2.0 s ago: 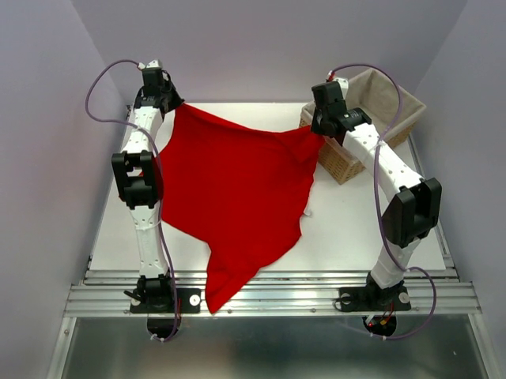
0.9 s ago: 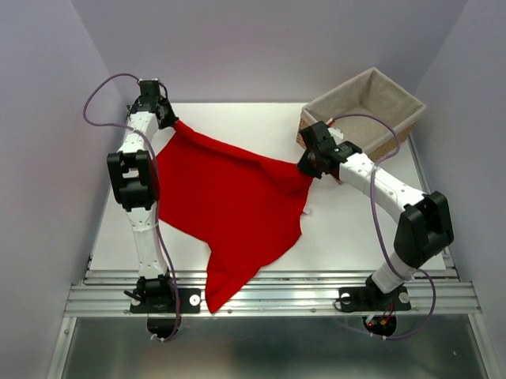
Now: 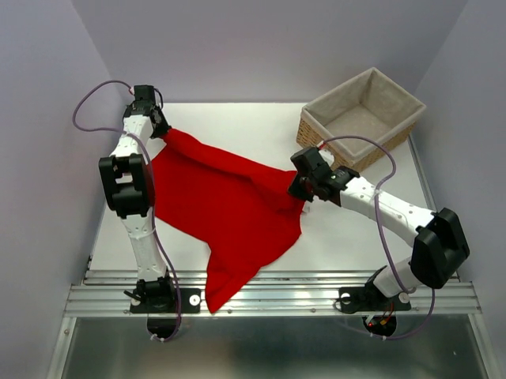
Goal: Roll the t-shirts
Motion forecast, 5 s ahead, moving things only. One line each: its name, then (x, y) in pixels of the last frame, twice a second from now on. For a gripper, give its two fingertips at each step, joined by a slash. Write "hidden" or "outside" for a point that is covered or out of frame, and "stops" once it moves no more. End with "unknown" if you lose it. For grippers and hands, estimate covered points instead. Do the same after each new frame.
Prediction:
robot's left gripper: (164, 134)/(164, 134) (152, 142)/(167, 135) (175, 137)/(191, 131) (183, 150)/(198, 145) (183, 157)/(198, 152) (177, 159)/(194, 153) (181, 161)/(187, 159) (179, 159)/(179, 159) stops
robot's right gripper: (288, 192)/(288, 192) (282, 214)/(295, 220) (296, 200)/(304, 203) (294, 188)/(303, 191) (289, 179)/(299, 183) (301, 187)/(310, 191) (301, 194)/(304, 195) (305, 190)/(305, 190) (303, 215)/(304, 215) (291, 180)/(303, 184) (281, 175)/(292, 177)

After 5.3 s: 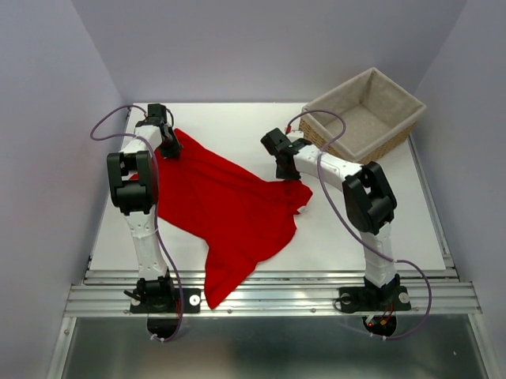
robot's right gripper: (288, 176)/(293, 177) (300, 179)/(300, 179) (285, 169)/(297, 171) (284, 175)/(292, 176) (285, 182)/(291, 183) (296, 180)/(296, 180) (304, 178)/(304, 178) (308, 174)/(308, 174) (310, 205)/(314, 206) (313, 196)/(319, 199) (293, 210)/(301, 213)

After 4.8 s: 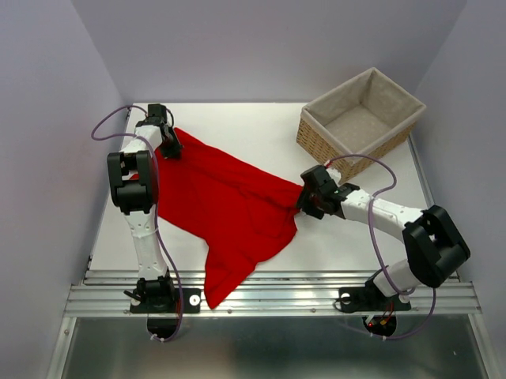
robot's right gripper: (296, 206)/(306, 211) (296, 209)/(296, 209) (305, 203)/(316, 209) (303, 214)/(312, 218) (296, 227)/(296, 227) (295, 230)/(306, 234) (306, 191)/(318, 197) (308, 195)/(308, 195) (321, 206)/(324, 207) (310, 177)/(322, 183) (302, 186)/(311, 190)

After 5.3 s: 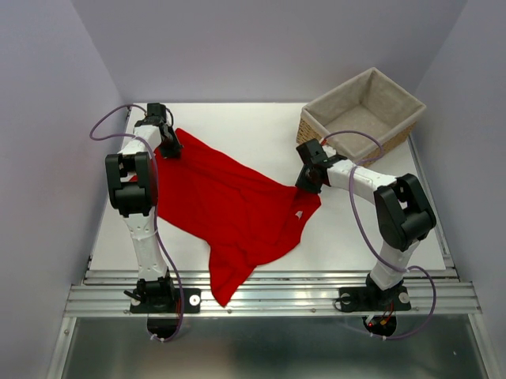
red t-shirt: (225, 207) (225, 207) (225, 207) (226, 207) (225, 207) (225, 206) (225, 206) (225, 206) (227, 205) (234, 202) (237, 201)
robot's left gripper: (179, 157)/(179, 157) (179, 157)/(179, 157) (179, 157)/(179, 157) (181, 158)/(181, 158) (180, 157)/(180, 157) (178, 142)/(178, 142) (168, 145)/(180, 140) (167, 151)/(177, 147) (174, 158)/(183, 154) (182, 149)/(192, 145) (166, 146)/(178, 138)
robot's right gripper: (301, 187)/(306, 189) (300, 187)/(300, 187) (304, 182)/(304, 182) (309, 208)/(309, 208) (313, 204)/(319, 207) (299, 190)/(305, 192) (291, 196)/(311, 202) (293, 196)/(302, 198) (294, 199)/(298, 200) (313, 194)/(317, 196) (310, 186)/(317, 188)

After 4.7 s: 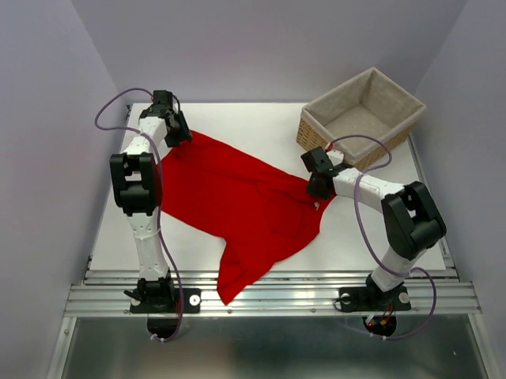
robot's left gripper: (180, 145)/(190, 141) (162, 158)/(174, 147) (172, 162)/(180, 149) (173, 154)/(175, 150) (168, 148)/(174, 138) (168, 158)/(176, 146) (169, 156)/(175, 145) (173, 156)/(176, 150) (173, 134)/(173, 134) (166, 147)/(177, 138) (164, 149)/(176, 140)
robot's right gripper: (313, 192)/(318, 193) (310, 186)/(317, 189) (310, 186)/(317, 189) (310, 188)/(318, 190) (311, 187)/(320, 190) (312, 186)/(321, 189) (312, 189)/(321, 192) (312, 190)/(321, 193) (293, 194)/(305, 196) (286, 223)/(298, 225) (289, 230)/(297, 233)

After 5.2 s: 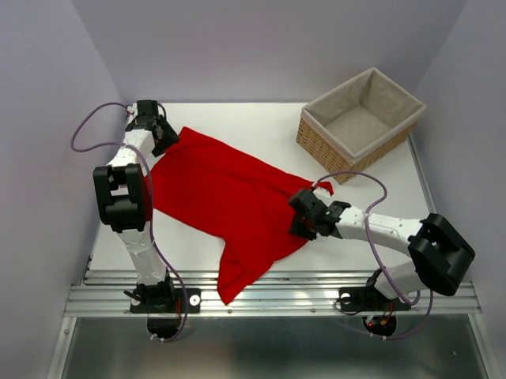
robot's left gripper: (165, 151)/(177, 142) (167, 150)/(178, 142) (168, 150)/(179, 141) (168, 150)/(180, 142) (169, 149)/(180, 141) (169, 150)/(180, 142) (169, 149)/(181, 141) (170, 148)/(181, 141) (176, 149)/(187, 141) (187, 149)/(199, 143) (190, 148)/(201, 142)
robot's right gripper: (290, 230)/(296, 233) (292, 232)/(292, 232) (293, 230)/(293, 230) (285, 220)/(285, 220) (269, 225)/(269, 225) (266, 221)/(266, 221) (265, 221)/(265, 221) (264, 220)/(264, 220) (280, 236)/(294, 238) (309, 194)/(316, 196) (313, 193)/(316, 195)

